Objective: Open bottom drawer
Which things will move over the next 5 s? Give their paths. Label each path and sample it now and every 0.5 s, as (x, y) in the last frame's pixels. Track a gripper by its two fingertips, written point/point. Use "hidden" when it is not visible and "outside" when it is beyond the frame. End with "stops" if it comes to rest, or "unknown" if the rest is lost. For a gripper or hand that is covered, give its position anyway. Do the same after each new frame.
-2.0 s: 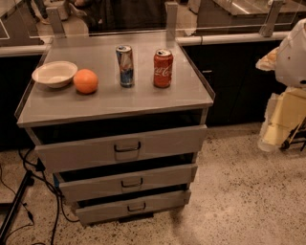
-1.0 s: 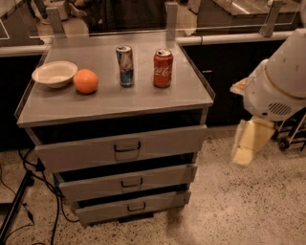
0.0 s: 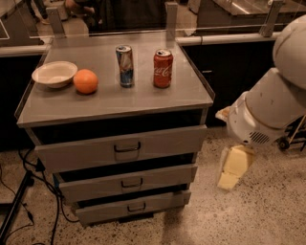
robot gripper with yellow fingers: (216, 115)/(223, 190) (202, 140)/(201, 215) (190, 161)/(185, 231) (187, 172)/(180, 236) (184, 183)/(175, 241) (179, 193)/(170, 243) (173, 201)/(163, 243) (167, 205)/(155, 243) (166, 209)/(154, 243) (167, 209)/(154, 243) (165, 204)/(154, 243)

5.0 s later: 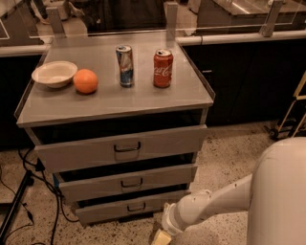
robot gripper with yellow fingers: (165, 204)/(154, 243) (166, 206)/(155, 243) (165, 206)/(153, 243) (164, 205)/(151, 243) (163, 202)/(151, 243) (162, 200)/(150, 241) (161, 199)/(149, 239) (160, 196)/(148, 234) (161, 190)/(150, 226) stops

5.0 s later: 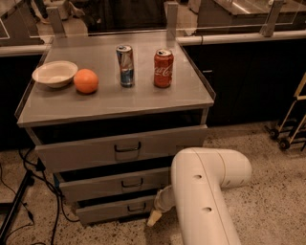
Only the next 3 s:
gray bottom drawer with black handle: (133, 202) (133, 203) (135, 211) (136, 218) (136, 219) (136, 220) (137, 223)
robot gripper with yellow fingers: (159, 191)/(149, 226) (158, 193)/(150, 231) (162, 202)/(154, 239) (166, 211)/(158, 243) (164, 213)/(157, 243) (166, 214)/(160, 243) (173, 220)/(167, 243)

